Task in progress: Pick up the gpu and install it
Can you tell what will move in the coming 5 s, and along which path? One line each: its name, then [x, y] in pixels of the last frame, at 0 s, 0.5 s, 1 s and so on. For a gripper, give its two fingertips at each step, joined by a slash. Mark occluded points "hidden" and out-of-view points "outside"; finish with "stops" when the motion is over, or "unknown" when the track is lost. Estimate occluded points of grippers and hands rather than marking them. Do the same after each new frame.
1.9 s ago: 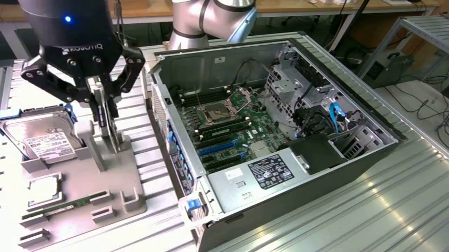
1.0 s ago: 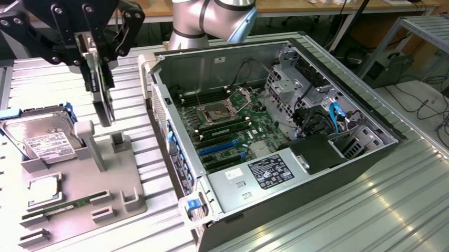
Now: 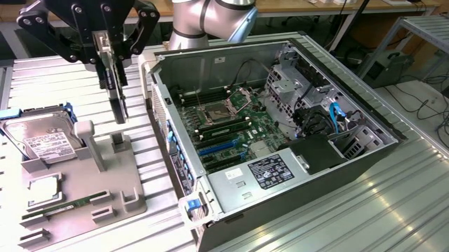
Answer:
graphics card with fan: [114, 80] [120, 79] [127, 78] [131, 77] [136, 76] [142, 75] [148, 74] [154, 74] [160, 73] [167, 72] [175, 71]
gripper: [122, 83]/[108, 85] [127, 82]/[113, 84] [132, 81]/[119, 84] [137, 81]/[123, 83] [141, 80]/[128, 82] [147, 79]/[134, 81] [152, 78]/[139, 80] [157, 77]/[144, 79] [162, 77]/[150, 79] [171, 75]/[159, 77] [176, 74]/[164, 76]

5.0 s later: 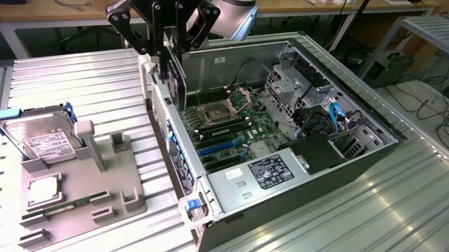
graphics card with fan: [175, 71] [181, 70] [186, 69] [188, 69] [191, 68] [194, 68] [196, 67] [198, 67] [201, 66] [204, 66] [207, 65]
gripper: [176, 74]/[164, 76] [181, 74]/[170, 76] [186, 73]/[175, 75] [189, 73]/[178, 74] [191, 72]/[180, 74] [194, 72]/[182, 74] [196, 72]/[185, 73] [198, 71]/[187, 73] [201, 71]/[190, 73] [203, 71]/[193, 72] [206, 70]/[195, 72]

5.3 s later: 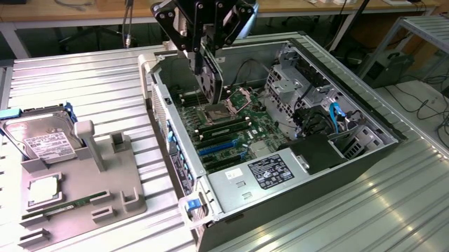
graphics card with fan: [209, 65] [213, 65] [216, 64] [218, 64] [220, 63] [223, 63] [226, 62] [228, 62] [231, 62] [233, 61] [235, 61]
gripper: [207, 70]/[197, 72] [210, 70]/[199, 71] [213, 69]/[203, 71] [216, 69]/[206, 71] [218, 69]/[207, 70] [219, 68]/[209, 70] [222, 68]/[212, 70] [225, 68]/[215, 69] [228, 67]/[218, 69] [230, 67]/[221, 69] [233, 67]/[224, 68]

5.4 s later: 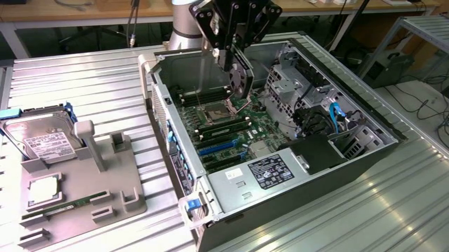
graphics card with fan: [237, 61] [240, 60] [242, 60] [245, 59] [249, 59] [253, 58] [257, 58] [260, 57] [264, 57] [268, 56] [271, 56]
gripper: [235, 67]/[225, 68] [237, 67]/[227, 68] [239, 66]/[230, 68] [242, 66]/[233, 67] [245, 66]/[236, 67] [250, 65]/[241, 66] [254, 64]/[245, 66] [257, 64]/[249, 65] [261, 64]/[252, 65] [264, 64]/[256, 65] [269, 63]/[261, 65]

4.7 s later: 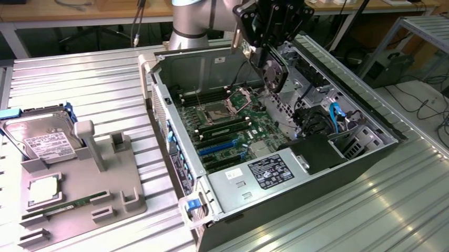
graphics card with fan: [269, 56] [273, 55] [279, 55] [283, 54] [285, 54] [286, 53] [286, 53] [286, 53] [286, 53] [284, 53] [282, 52]
gripper: [266, 64]/[258, 65] [272, 63]/[263, 65] [277, 63]/[269, 64] [282, 62]/[274, 64] [285, 62]/[278, 63] stops

